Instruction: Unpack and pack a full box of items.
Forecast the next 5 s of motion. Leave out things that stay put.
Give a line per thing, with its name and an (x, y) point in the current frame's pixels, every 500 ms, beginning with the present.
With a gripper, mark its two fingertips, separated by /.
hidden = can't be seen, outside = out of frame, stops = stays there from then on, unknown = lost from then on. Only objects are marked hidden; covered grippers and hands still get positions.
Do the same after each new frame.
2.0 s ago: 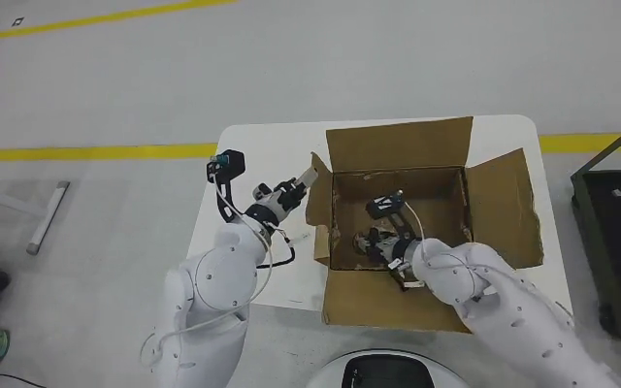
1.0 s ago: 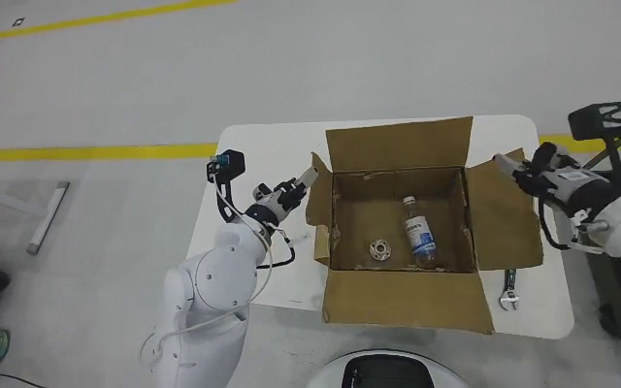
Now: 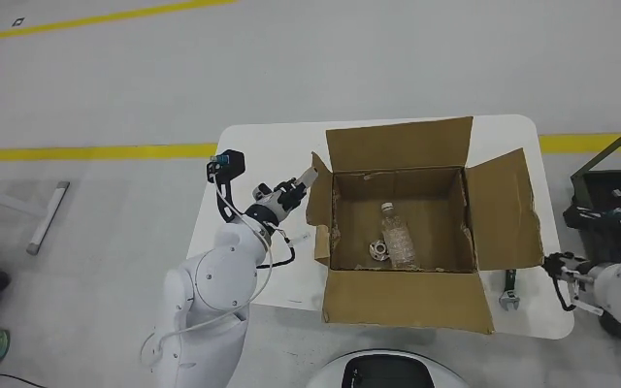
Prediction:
green-handled adjustable wrench: (510, 278) (510, 278) (510, 278) (508, 277) (504, 275) (499, 273) stops
robot's right gripper: (532, 256)/(567, 265) (506, 262)/(541, 270) (502, 265)/(531, 271) (510, 265)/(516, 266) (510, 262)/(511, 262) (506, 264)/(510, 264) (480, 261)/(544, 269) (479, 265)/(536, 270) (487, 265)/(514, 267) (489, 266)/(513, 268) (494, 268)/(504, 269)

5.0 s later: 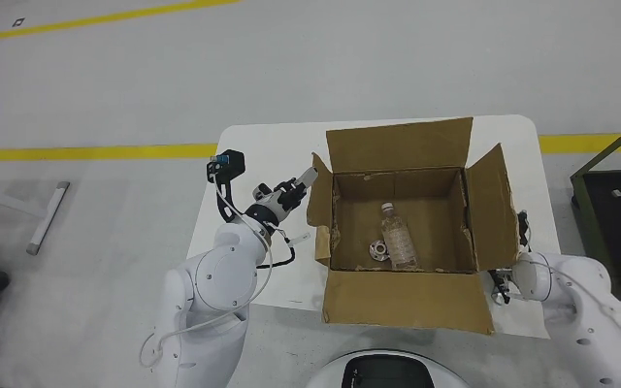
green-handled adjustable wrench: (499, 273) (517, 255) (556, 202) (491, 206) (422, 216) (374, 229) (368, 235) stops
robot's right gripper: (494, 268)/(504, 269) (504, 256)/(506, 256) (595, 180)/(596, 181) (561, 174)/(561, 174) (399, 219)/(400, 218) (368, 223)/(371, 223) (345, 218)/(384, 213) (545, 141)/(542, 147) (523, 181)/(523, 181) (438, 215)/(438, 216) (425, 222)/(425, 222)

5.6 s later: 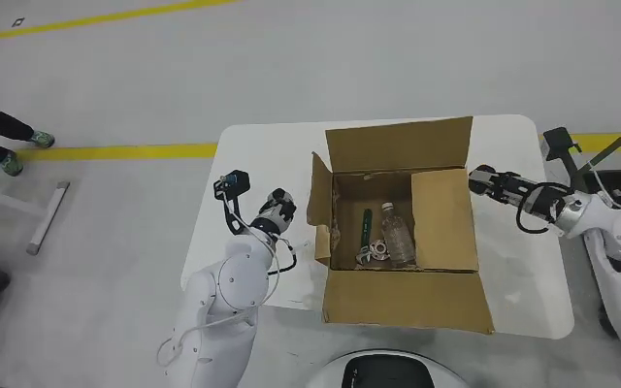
cardboard box: (401, 224) (402, 224) (403, 224) (403, 228) (403, 240) (405, 247) (405, 247) (405, 247) (406, 245) (408, 232) (405, 224)
robot's left gripper: (289, 194)/(289, 194) (336, 195)/(336, 195) (362, 207)/(362, 207) (365, 218)/(365, 218) (344, 217)/(371, 215) (284, 222)/(335, 208) (280, 225)/(331, 210) (245, 253)/(302, 265) (282, 267)/(334, 300) (290, 244)/(346, 277) (287, 226)/(345, 245)
robot's right gripper: (468, 174)/(468, 174) (474, 146)/(474, 147) (493, 131)/(493, 132) (455, 111)/(455, 111) (454, 133)/(454, 133) (444, 169)/(444, 170) (437, 185)/(437, 185) (433, 186)/(433, 186) (429, 186)/(429, 186) (421, 189)/(421, 189) (428, 181)/(428, 181)

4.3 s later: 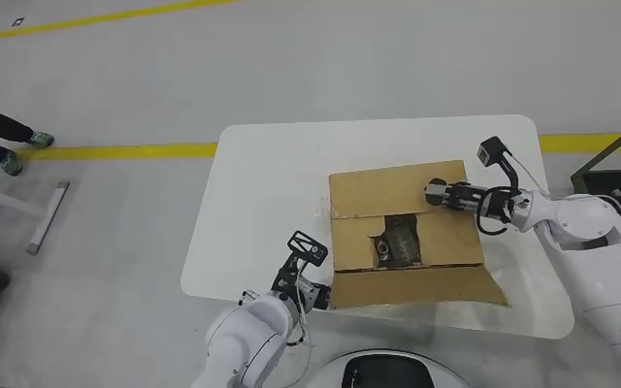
cardboard box: (408, 236) (406, 227) (405, 222) stops
robot's left gripper: (292, 255)/(345, 290) (286, 227)/(345, 252) (289, 225)/(346, 243) (283, 224)/(341, 240) (277, 235)/(334, 246) (276, 222)/(332, 240) (278, 211)/(336, 225) (271, 211)/(328, 223) (281, 212)/(316, 221) (280, 220)/(329, 236) (277, 216)/(331, 231)
robot's right gripper: (424, 189)/(424, 189) (432, 169)/(432, 169) (416, 199)/(416, 200) (405, 207)/(405, 207) (405, 205)/(405, 206) (404, 206)/(404, 206) (400, 207)/(400, 208) (396, 209)/(396, 209) stops

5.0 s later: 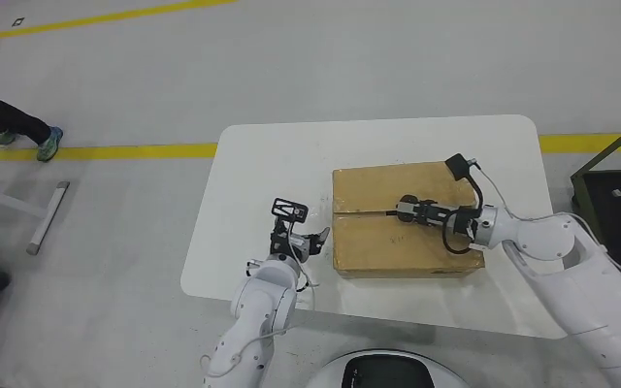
strip of clear tape: hidden (305, 213) (290, 197) (290, 184) (320, 175) (355, 180) (378, 186) (389, 191) (385, 198) (381, 207) (381, 209)
robot's left gripper: (277, 216)/(331, 231) (274, 207)/(329, 219) (257, 199)/(314, 204) (254, 183)/(316, 189) (284, 166)/(347, 182) (321, 168)/(380, 194) (347, 169)/(405, 198) (355, 166)/(417, 195) (354, 176)/(417, 210) (331, 207)/(395, 240) (292, 223)/(357, 247)
robot's right gripper: (395, 206)/(395, 206) (393, 207)/(393, 207) (393, 208)/(393, 208) (397, 201)/(397, 202) (439, 176)/(439, 176) (478, 171)/(478, 172) (496, 177)/(496, 177) (497, 174)/(496, 175) (490, 181)/(494, 183) (472, 191)/(493, 178) (445, 220)/(478, 182)

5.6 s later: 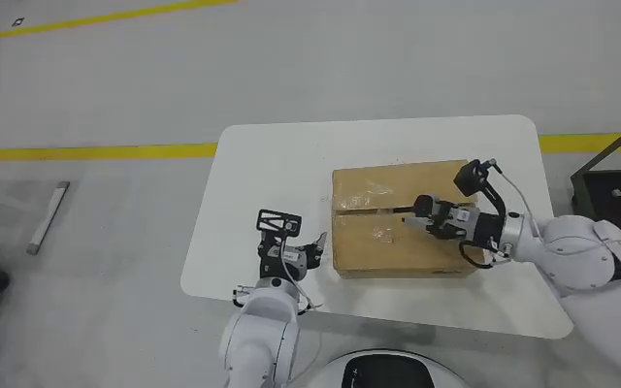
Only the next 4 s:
cardboard box: (406, 220) (406, 220) (406, 220) (428, 225) (434, 226) stops
strip of clear tape: (380, 210) (380, 210) (380, 211) (390, 201) (390, 198) (388, 198) (385, 200) (392, 204) (391, 209)
robot's left gripper: (263, 223)/(329, 236) (254, 226)/(320, 237) (254, 226)/(320, 237) (254, 226)/(320, 237) (282, 232)/(345, 249) (318, 229)/(379, 254) (313, 227)/(372, 247) (306, 222)/(364, 241) (306, 222)/(365, 242)
robot's right gripper: (402, 224)/(417, 205) (378, 222)/(387, 212) (385, 213)/(385, 213) (405, 190)/(404, 190) (400, 187)/(399, 188) (398, 185)/(398, 185) (394, 192)/(394, 193) (412, 197)/(412, 198) (425, 204)/(425, 204)

